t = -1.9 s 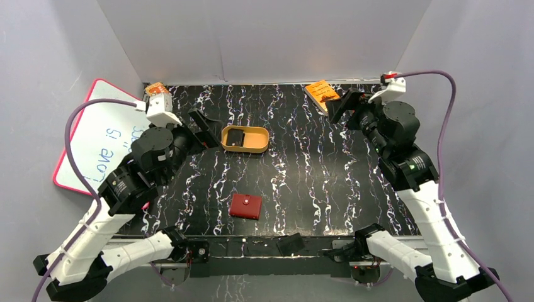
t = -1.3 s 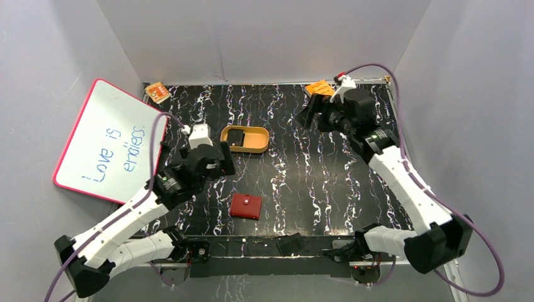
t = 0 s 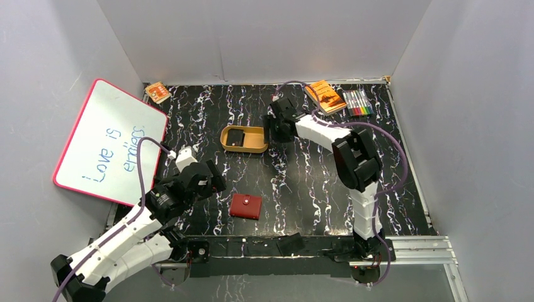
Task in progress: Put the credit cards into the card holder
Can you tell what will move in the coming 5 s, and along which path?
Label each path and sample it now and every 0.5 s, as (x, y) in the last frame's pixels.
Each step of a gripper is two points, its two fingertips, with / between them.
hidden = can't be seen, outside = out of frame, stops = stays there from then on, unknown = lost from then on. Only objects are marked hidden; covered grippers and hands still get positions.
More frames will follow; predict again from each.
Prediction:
red card holder: (245, 206) (248, 205) (251, 205) (257, 204) (264, 202) (272, 201) stops
robot's left gripper: (201, 188)/(224, 179) (216, 207)/(236, 200) (230, 210)/(239, 207) (252, 198)/(256, 197) (244, 178)/(262, 174) (233, 207)/(245, 203) (252, 205)/(261, 202) (259, 198)/(265, 196) (265, 186)/(267, 185) (265, 194)/(266, 193) (264, 196)/(265, 195)
robot's right gripper: (265, 142)/(280, 142) (255, 192)/(269, 187) (252, 196)/(264, 192) (273, 205)/(283, 203) (277, 202)/(293, 200) (274, 197)/(286, 194) (277, 202)/(288, 200) (278, 204)/(289, 202) (275, 192)/(287, 189) (271, 196)/(282, 193) (272, 199)/(282, 195)

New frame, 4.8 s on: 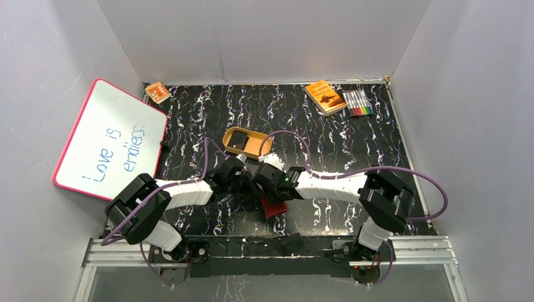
red card holder: (273, 201) (274, 201) (274, 201) (275, 201) (273, 201) (270, 201) (267, 202) (268, 205) (268, 207) (265, 207) (262, 208)
robot's left gripper: (264, 196)/(265, 195) (264, 196)/(265, 195) (265, 195)/(266, 195) (265, 195)/(267, 194) (257, 194)/(274, 186) (259, 195)/(276, 187) (259, 195)/(274, 189) (263, 194)/(268, 192) (257, 198)/(269, 194) (252, 203)/(259, 200) (253, 203)/(257, 202)
robot's right gripper: (272, 199)/(282, 195) (275, 197)/(279, 196) (280, 196)/(280, 196) (296, 196)/(296, 196) (286, 192)/(286, 192) (279, 190)/(279, 190) (281, 190)/(281, 190) (287, 195)/(287, 195) (289, 196)/(289, 196) (290, 198)/(290, 198) (281, 194)/(295, 192)

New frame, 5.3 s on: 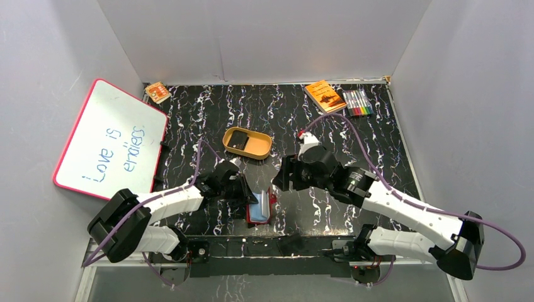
robot's right gripper: (273, 181)/(289, 178) (259, 201)/(268, 198) (269, 206)/(275, 205) (278, 210)/(281, 210) (279, 210)/(282, 210) (280, 210)/(283, 210) (280, 210)/(283, 209) (283, 207)/(295, 207) (265, 193)/(278, 190) (255, 198)/(269, 195) (256, 202)/(269, 200)

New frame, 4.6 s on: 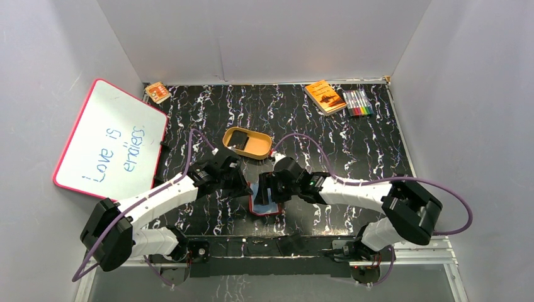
robot's left gripper: (251, 193)/(252, 192) (250, 195)/(252, 194) (252, 196)/(254, 196) (253, 198)/(254, 197) (253, 198)/(255, 198) (251, 201)/(253, 200) (248, 205)/(250, 204) (239, 205)/(250, 202) (249, 192)/(263, 187) (265, 197)/(273, 194) (258, 201)/(262, 200)
robot's right gripper: (255, 201)/(269, 199) (264, 202)/(277, 201) (263, 199)/(275, 197) (254, 204)/(267, 202) (260, 205)/(269, 204) (276, 206)/(284, 205) (278, 201)/(287, 200) (277, 204)/(286, 203) (280, 202)/(289, 202) (281, 202)/(290, 202) (286, 210)/(294, 210)

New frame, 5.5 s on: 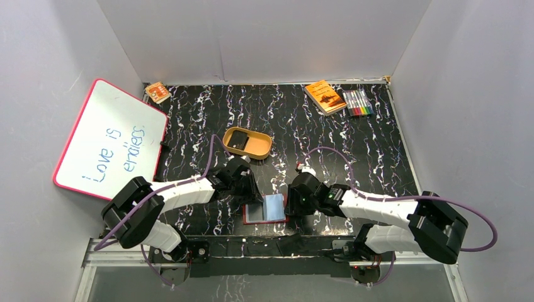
black credit card: (290, 244) (290, 244) (290, 244) (290, 244) (290, 244) (290, 244) (293, 245) (296, 246) (287, 225) (277, 200) hidden
robot's left gripper: (259, 201)/(262, 200) (259, 201)/(262, 200) (250, 201)/(264, 197) (260, 214)/(276, 211) (266, 235)/(279, 234) (273, 242)/(284, 242) (281, 243)/(287, 243) (285, 244)/(286, 244) (284, 230)/(285, 231) (265, 198)/(267, 199) (249, 165)/(251, 166)
robot's right gripper: (285, 211)/(294, 211) (284, 202)/(293, 202) (288, 210)/(299, 209) (291, 214)/(302, 214) (292, 209)/(303, 210) (292, 209)/(303, 209) (292, 208)/(302, 209) (292, 208)/(302, 209) (295, 205)/(305, 205) (287, 191)/(298, 194) (272, 153)/(285, 162)

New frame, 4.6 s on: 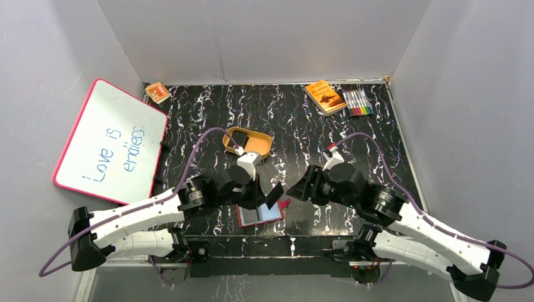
black credit card: (275, 195) hidden hidden hidden hidden hidden (280, 168) (285, 197) (284, 206) (286, 209) (288, 210)
robot's left gripper: (265, 199)/(267, 199) (249, 165)/(251, 166) (250, 161)/(251, 162) (251, 161)/(252, 162) (252, 161)/(253, 162) (238, 151)/(261, 165) (224, 176)/(248, 180) (234, 205)/(252, 203) (234, 209)/(249, 209) (239, 204)/(253, 204) (234, 189)/(255, 190)
robot's right gripper: (287, 191)/(298, 194) (273, 153)/(285, 162) (264, 140)/(274, 151) (259, 145)/(266, 152) (257, 150)/(259, 152) (264, 150)/(264, 150) (282, 173)/(282, 173) (289, 205)/(289, 205) (286, 203)/(286, 203) (286, 208)/(286, 208) (289, 208)/(289, 208)

